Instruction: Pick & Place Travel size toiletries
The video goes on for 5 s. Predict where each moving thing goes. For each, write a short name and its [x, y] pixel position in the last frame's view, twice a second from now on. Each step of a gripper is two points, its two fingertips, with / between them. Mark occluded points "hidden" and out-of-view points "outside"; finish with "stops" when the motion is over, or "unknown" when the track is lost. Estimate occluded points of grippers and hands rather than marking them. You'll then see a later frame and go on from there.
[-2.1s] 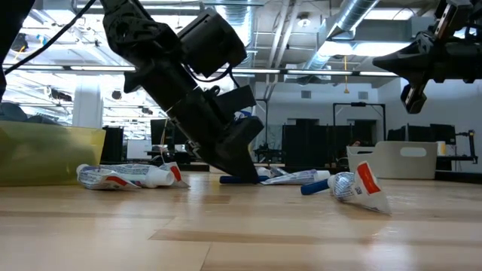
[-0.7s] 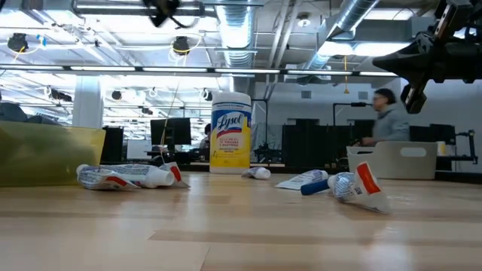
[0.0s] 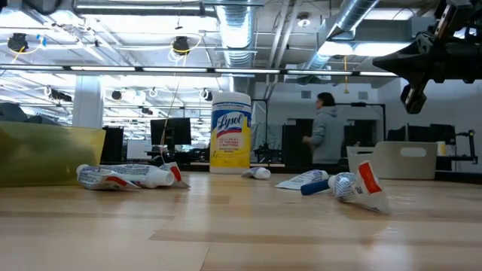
robot's left gripper: outside outside outside outside outside outside outside outside [338, 43]/[354, 27] [352, 126]/[373, 118] [324, 164]/[344, 163]

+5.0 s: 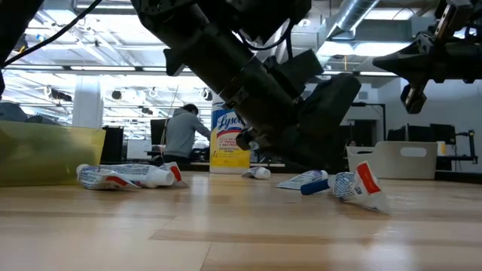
blue travel toothbrush: [323, 185] [325, 185] [324, 185] [318, 182] [316, 181] [309, 181] [313, 166] [271, 81] [228, 2] hidden hidden
white and blue toothpaste tube: [304, 180] [304, 180] [304, 180] [304, 179] [305, 179] [294, 179] stops
robot's left gripper: [324, 164]/[344, 163] [317, 177]/[336, 177] [319, 180]/[338, 179] [304, 154]/[321, 152] [316, 157]/[336, 152] [304, 186]/[319, 187] [310, 187]/[313, 187] [313, 62]/[315, 59] outside outside outside

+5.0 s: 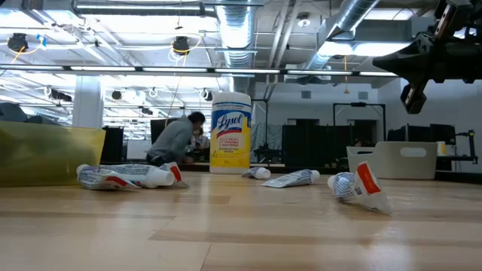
robot's left gripper: outside outside outside outside outside outside outside outside outside [152, 52]/[150, 50] [180, 126]/[169, 121]
robot's right gripper: [373, 65]/[373, 65] [373, 65]/[373, 65] [373, 65]/[373, 65] [373, 65]/[373, 65] [373, 65]/[373, 65] [373, 65]/[373, 65] [373, 64]/[373, 64] [373, 57]/[373, 57] [378, 26]/[378, 26] [373, 45]/[373, 45] [372, 46]/[372, 46]

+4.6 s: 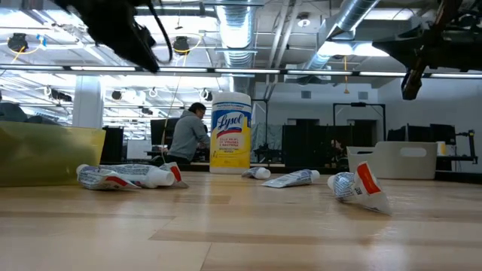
red-striped white toothpaste tube: [163, 175] [163, 175] [163, 175] [163, 175] [169, 175] [179, 175] [208, 122] [237, 69] [266, 17] [267, 10] [267, 6]
robot's left gripper: [159, 71]/[155, 67] [178, 136]/[168, 133] [146, 154]/[131, 151] [145, 170]/[128, 168] [149, 182]/[130, 181] [147, 184]/[141, 185] [181, 141]/[178, 141] [228, 81]/[227, 78] [255, 40]/[255, 35] [258, 35]/[257, 30] [262, 22]/[260, 16]
robot's right gripper: [372, 46]/[372, 46] [372, 46]/[372, 46] [371, 54]/[371, 54] [371, 55]/[371, 55] [371, 57]/[371, 57] [371, 57]/[371, 57] [369, 60]/[369, 61] [355, 45]/[355, 58] [311, 11]/[311, 21] outside outside

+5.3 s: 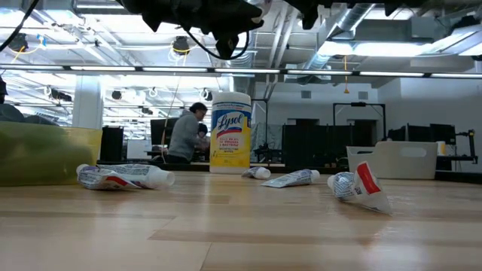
red-striped white toothpaste tube: [267, 3] [267, 3] [267, 3] [296, 13] [380, 114] hidden hidden hidden hidden hidden hidden
robot's left gripper: [262, 20]/[261, 14] [262, 20]/[261, 15] [262, 21]/[260, 13] [262, 25]/[260, 12] [262, 26]/[260, 14] [262, 26]/[260, 14] [262, 26]/[260, 13] [222, 40]/[216, 25] [181, 97]/[161, 84] [191, 127]/[161, 121] [199, 169]/[179, 166]
robot's right gripper: outside outside outside [301, 12]/[301, 12] [374, 102]/[375, 102] [384, 143]/[384, 143] [383, 155]/[384, 155] [368, 135]/[384, 132] [363, 121]/[381, 120] [359, 120]/[377, 120] [359, 120]/[377, 120]

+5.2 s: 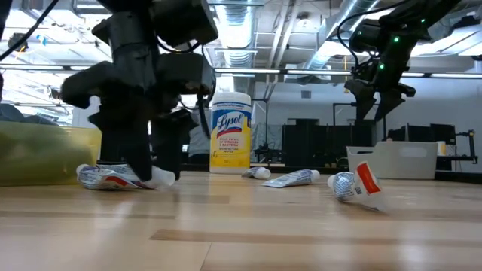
red-striped white toothpaste tube: [136, 175] [136, 175] [136, 175] [163, 162] [190, 148] [234, 68] [217, 69] hidden hidden [258, 1] [264, 1]
robot's left gripper: [176, 180]/[150, 179] [182, 180]/[159, 181] [182, 185]/[166, 187] [178, 185]/[173, 185] [230, 148]/[228, 148] [261, 55]/[262, 53] [227, 70]/[226, 70] outside outside [249, 9]/[249, 4] [257, 1]/outside
robot's right gripper: [358, 120]/[376, 121] [358, 120]/[375, 120] [358, 120]/[375, 120] [358, 120]/[375, 120] [348, 106]/[363, 111] [335, 54]/[344, 68] [323, 35]/[327, 52] [303, 11]/[303, 31] [284, 3]/[289, 9] [278, 6]/[286, 6] outside

